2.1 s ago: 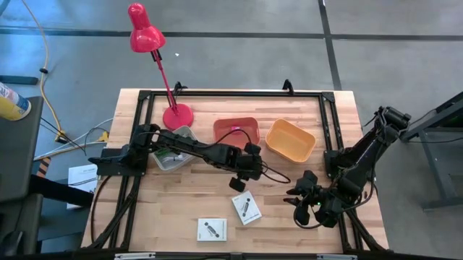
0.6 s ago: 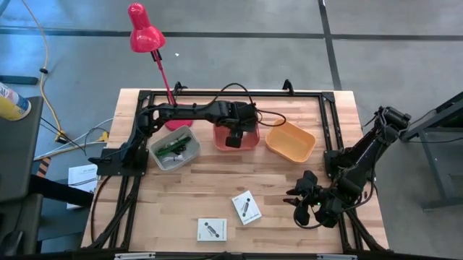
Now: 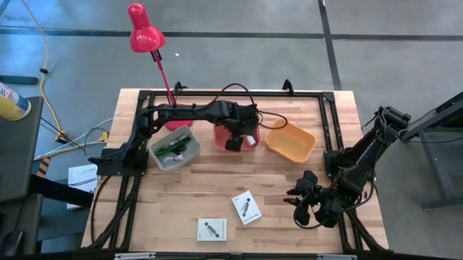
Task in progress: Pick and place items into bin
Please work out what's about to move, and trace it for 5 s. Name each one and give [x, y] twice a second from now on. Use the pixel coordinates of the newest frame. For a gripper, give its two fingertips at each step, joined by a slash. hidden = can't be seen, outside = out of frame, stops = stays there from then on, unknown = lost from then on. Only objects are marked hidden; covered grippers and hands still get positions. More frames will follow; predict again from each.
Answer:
robot's left gripper: [244, 130]/[241, 139] [242, 166]/[238, 174] [234, 200]/[230, 209] [231, 203]/[229, 212] [235, 205]/[236, 215] [230, 211]/[233, 220] [229, 206]/[232, 214] [233, 209]/[236, 218] [237, 205]/[239, 213] stops
robot's right gripper: [285, 200]/[286, 194] [286, 199]/[288, 193] [282, 204]/[283, 198] [272, 211]/[273, 205] [270, 216]/[270, 210] [270, 212]/[270, 206] [269, 209]/[270, 207] [267, 210]/[268, 207] [269, 205]/[271, 203] stops

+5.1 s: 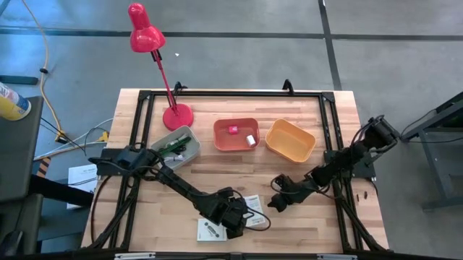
robot's right gripper: [268, 206]/[271, 204] [269, 206]/[271, 204] [269, 207]/[271, 205] [268, 204]/[270, 202] [267, 204]/[270, 202] [266, 206]/[268, 204] [267, 206]/[270, 204] [265, 207]/[270, 204] [259, 216]/[263, 213] [256, 214]/[261, 211] [251, 211]/[255, 208]

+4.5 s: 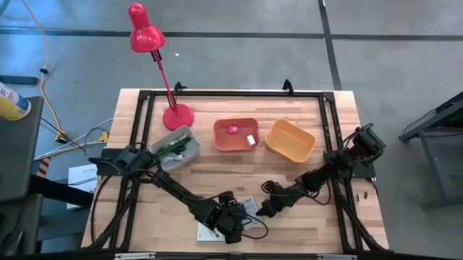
flat white product box: [247, 212] [246, 213] [246, 213] [246, 213] [246, 213] [246, 212] [245, 210] [247, 202] [257, 183] [275, 161] [291, 145]
robot's left gripper: [238, 214]/[239, 223] [238, 214]/[239, 222] [239, 214]/[240, 222] [239, 213]/[241, 222] [236, 205]/[238, 214] [226, 198]/[226, 207] [222, 195]/[222, 204] [213, 190]/[214, 198] [213, 185]/[213, 194] [215, 186]/[216, 194] [221, 191]/[222, 200]
robot's right gripper: [256, 214]/[261, 211] [251, 211]/[255, 208] [252, 210]/[253, 209] [252, 210]/[253, 209] [252, 210]/[253, 209] [252, 210]/[253, 209] [251, 210]/[252, 208] [250, 202]/[250, 201] [259, 185]/[260, 184] [279, 159]/[280, 158] [295, 144]/[296, 143]

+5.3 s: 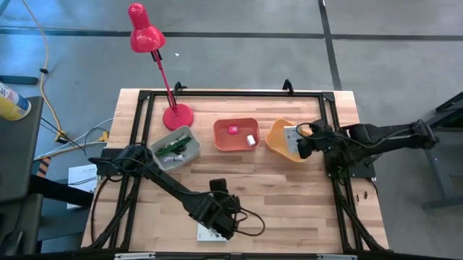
flat white product box: [297, 139] [299, 138] hidden hidden hidden hidden hidden hidden [288, 146] stops
robot's left gripper: [230, 196]/[231, 205] [244, 202]/[245, 211] [245, 198]/[246, 207] [242, 194]/[243, 204] [242, 189]/[243, 198] [241, 188]/[241, 197] [240, 188]/[241, 196] [240, 187]/[241, 196] [240, 187]/[241, 196] [239, 189]/[239, 198] [218, 201]/[215, 211]
robot's right gripper: [298, 140]/[299, 139] [299, 137]/[301, 136] [298, 139]/[299, 138] [298, 136]/[300, 134] [293, 138]/[295, 136] [289, 141]/[291, 138] [292, 135]/[295, 132] [288, 136]/[290, 135] [295, 137]/[295, 137] [289, 143]/[289, 142] [282, 143]/[282, 143]

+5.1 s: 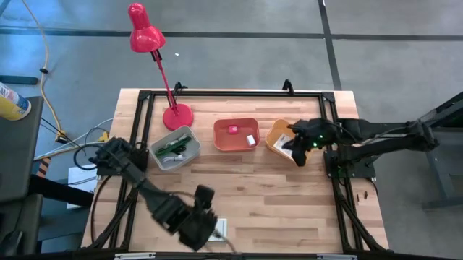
flat white product box: [212, 230] [212, 230] [212, 230] [214, 228] [228, 209] [232, 203] [234, 206] [237, 207] [241, 207] [245, 208] [249, 209]
robot's left gripper: [212, 209]/[209, 219] [204, 226]/[203, 236] [201, 228]/[199, 238] [204, 232]/[203, 242] [218, 211]/[218, 220] [239, 199]/[240, 208] [223, 208]/[222, 216] [249, 205]/[249, 214] [234, 201]/[232, 209] [229, 196]/[227, 204] [239, 205]/[238, 214]
robot's right gripper: [282, 147]/[282, 146] [276, 170]/[276, 170] [283, 197]/[283, 195] [287, 202]/[286, 197] [292, 206]/[290, 201] [289, 218]/[289, 213] [288, 222]/[288, 217] [285, 218]/[285, 213] [285, 216]/[286, 212] [281, 216]/[282, 212] [281, 216]/[282, 212]

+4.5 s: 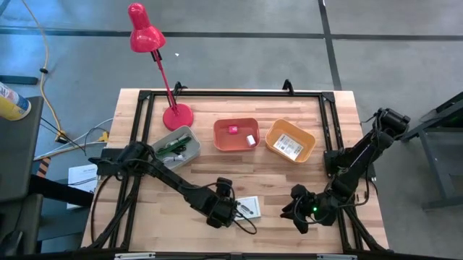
flat white product box: [245, 208] [249, 209] [253, 211] [252, 208] [248, 198] [251, 197] [251, 198] [252, 199] [254, 202] stops
robot's left gripper: [229, 196]/[227, 204] [239, 205]/[238, 214] [251, 218]/[247, 225] [253, 210]/[248, 217] [243, 193]/[244, 201] [256, 190]/[253, 198] [241, 181]/[238, 188] [242, 190]/[239, 198] [247, 201]/[247, 210] [248, 202]/[249, 210] [247, 202]/[245, 210]
robot's right gripper: [281, 216]/[282, 212] [281, 216]/[282, 212] [285, 220]/[286, 216] [285, 222]/[285, 218] [284, 222]/[285, 218] [286, 223]/[286, 219] [287, 224]/[287, 220] [287, 224]/[287, 219] [287, 223]/[287, 219] [278, 219]/[280, 215] [276, 222]/[278, 218]

